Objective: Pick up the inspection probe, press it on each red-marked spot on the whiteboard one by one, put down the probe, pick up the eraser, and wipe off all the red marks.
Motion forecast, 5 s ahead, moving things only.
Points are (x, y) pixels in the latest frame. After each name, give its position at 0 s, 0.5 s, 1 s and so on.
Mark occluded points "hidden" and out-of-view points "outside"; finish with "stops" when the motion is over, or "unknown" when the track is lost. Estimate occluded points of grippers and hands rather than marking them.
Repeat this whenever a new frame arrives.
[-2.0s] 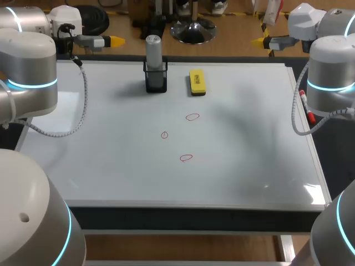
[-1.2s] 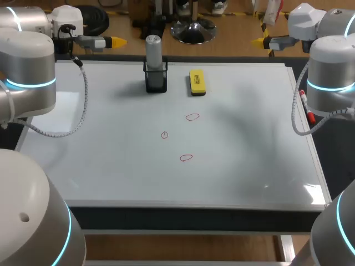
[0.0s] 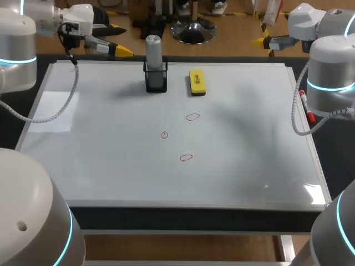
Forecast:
grey cylindrical probe: (155, 62) (155, 62) (155, 62) (155, 62) (155, 62) (155, 60) (154, 56) (153, 48) (153, 40) (150, 30) (136, 25)
robot's left gripper: (129, 40) (141, 44) (154, 46) (160, 48) (160, 49) (160, 50) (159, 44) (160, 37) (159, 28) (156, 18) (142, 13)

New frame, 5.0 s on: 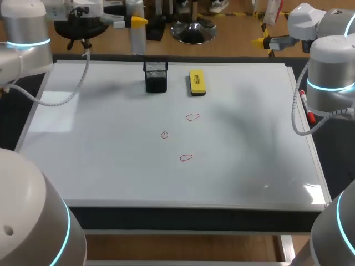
grey cylindrical probe: (136, 25) (115, 36) (99, 51) (86, 64) (84, 67) stops
robot's left gripper: (142, 13) (121, 23) (102, 39) (91, 50) (89, 53) stops
robot's right gripper: (268, 30) (268, 30) (268, 30) (268, 30) (268, 30) (263, 34) (253, 38) (241, 42) (232, 43) (233, 42) (228, 45)

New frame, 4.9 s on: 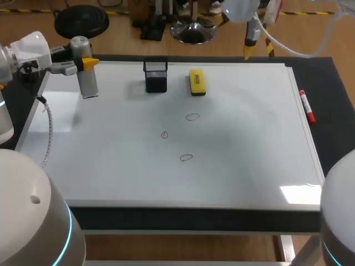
yellow whiteboard eraser: (197, 83) (197, 83) (197, 83) (197, 83) (197, 83) (197, 83) (197, 83) (197, 83) (199, 82) (207, 81) (225, 83)
robot's right gripper: (232, 43) (220, 59) (211, 70) (205, 74) (201, 76) (201, 77) (201, 77) (199, 81) (200, 82) (204, 80) (225, 82)

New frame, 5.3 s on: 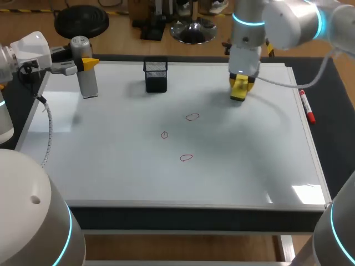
grey cylindrical probe: (85, 67) (85, 67) (85, 67) (85, 67) (85, 67) (90, 70) (111, 82) (135, 100) (152, 106) (160, 109) (161, 110)
yellow whiteboard eraser: (241, 86) (264, 99) (280, 108) (286, 111) stops
robot's left gripper: (89, 53) (89, 53) (89, 53) (89, 53) (89, 53) (94, 56) (115, 69) (145, 89) (164, 96) (168, 98) (170, 99)
robot's right gripper: (242, 87) (267, 99) (283, 108) (287, 110) stops

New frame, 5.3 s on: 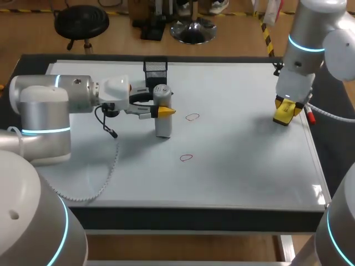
grey cylindrical probe: (163, 111) (163, 111) (162, 111) (158, 108) (143, 104) (120, 108) (97, 111) (78, 120) (74, 124) stops
yellow whiteboard eraser: (286, 111) (286, 111) (286, 111) (286, 111) (286, 111) (286, 111) (286, 111) (286, 111) (286, 111) (286, 111) (255, 115)
robot's left gripper: (169, 101) (169, 102) (168, 102) (165, 98) (149, 92) (126, 94) (101, 99) (82, 107) (77, 111) stops
robot's right gripper: (287, 110) (287, 110) (287, 110) (287, 110) (287, 110) (287, 110) (287, 110) (287, 110) (287, 110) (287, 110) (256, 112)

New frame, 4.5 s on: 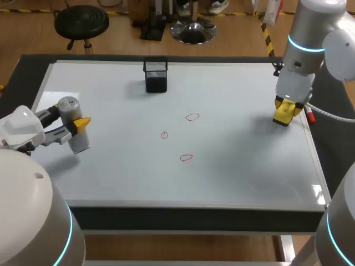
yellow whiteboard eraser: (286, 111) (255, 115) (220, 121) (190, 126) (173, 128) (165, 130) (164, 131) (171, 131) (182, 125) (203, 115) (237, 109)
robot's right gripper: (287, 110) (256, 112) (220, 120) (189, 124) (169, 125) (162, 128) (161, 130) (171, 130) (179, 126) (200, 111) (237, 105)

